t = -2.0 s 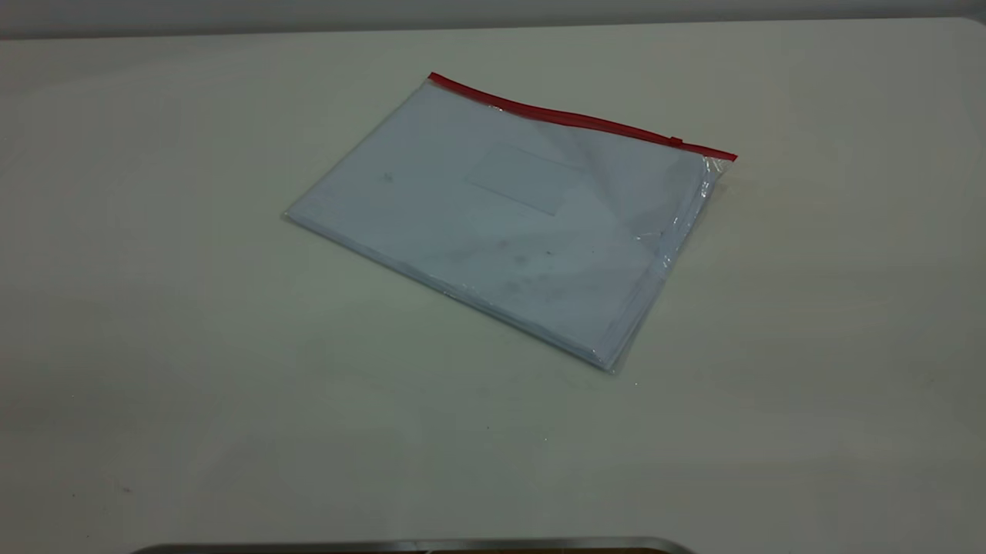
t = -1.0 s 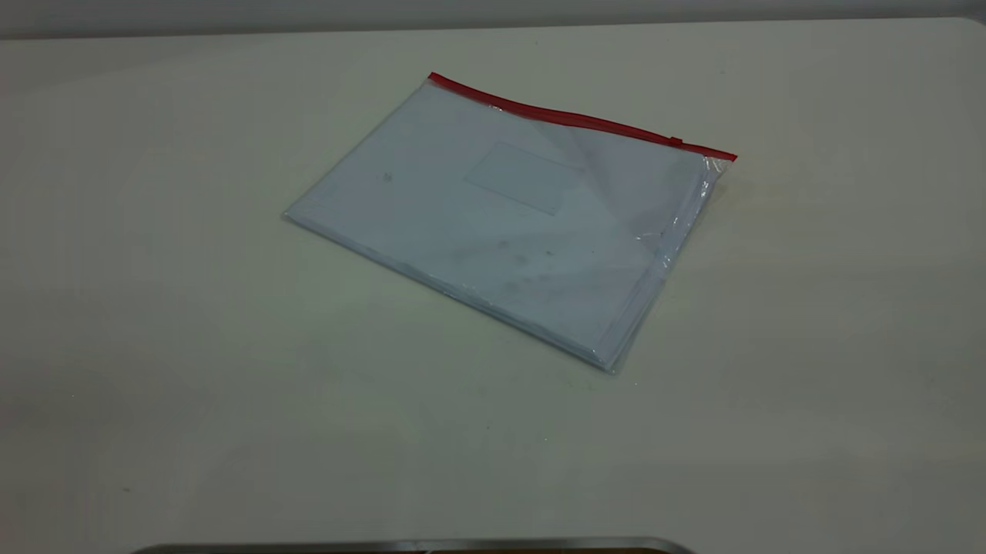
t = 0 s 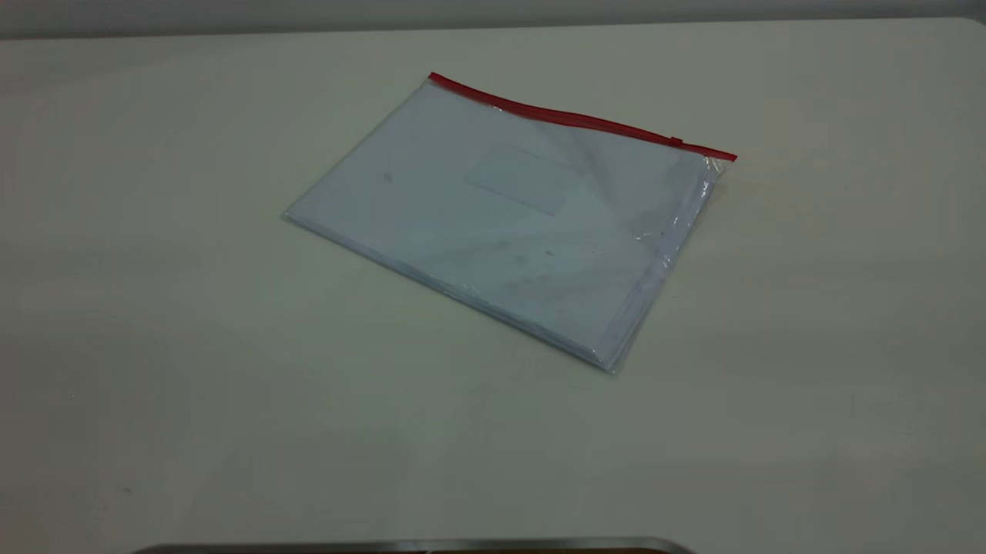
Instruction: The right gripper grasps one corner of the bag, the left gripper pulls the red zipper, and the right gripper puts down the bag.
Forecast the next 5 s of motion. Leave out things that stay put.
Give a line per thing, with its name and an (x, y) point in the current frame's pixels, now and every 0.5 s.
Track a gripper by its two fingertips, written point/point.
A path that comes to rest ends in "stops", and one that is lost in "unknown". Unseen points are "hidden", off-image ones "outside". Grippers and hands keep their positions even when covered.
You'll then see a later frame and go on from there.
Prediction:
clear plastic bag with red zipper: (519, 212) (519, 212) (519, 212) (519, 212) (519, 212) (518, 212) (495, 211) (427, 238) (334, 295) (307, 294) (296, 292)
robot's left gripper: outside outside outside outside outside outside outside (271, 4)/(299, 34) (365, 64)/(382, 99) (386, 96)/(398, 127) (392, 113)/(398, 131)
robot's right gripper: outside outside outside (791, 105)/(846, 113) (708, 165)/(749, 169) (676, 185)/(710, 188) (645, 151)/(655, 153) (538, 159)/(538, 159) (451, 172)/(452, 171) (423, 159)/(424, 158) (415, 156)/(416, 155)

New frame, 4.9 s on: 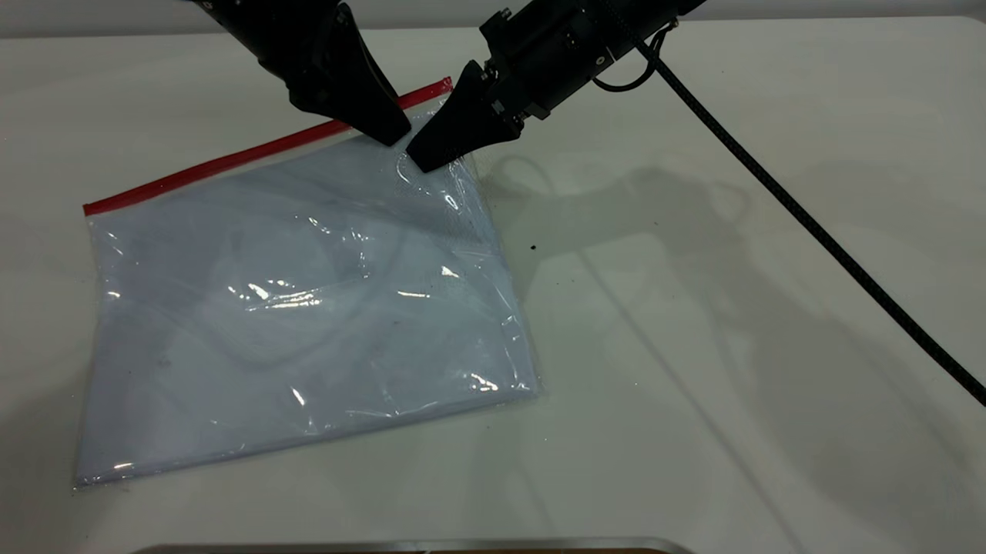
clear plastic bag with red zipper: (296, 292) (296, 289) (360, 255) (464, 217) (493, 209) (512, 226) (519, 232) stops
robot's left gripper: (391, 111)/(398, 133) (398, 122)/(399, 125) (407, 102)/(408, 105) (316, 118)/(317, 121) (280, 118)/(282, 121) (217, 12)/(259, 32) outside outside outside outside outside
robot's right gripper: (415, 156)/(416, 156) (421, 154)/(422, 153) (490, 110)/(491, 110) (609, 79)/(610, 79) (627, 78)/(633, 78) outside outside outside outside outside outside

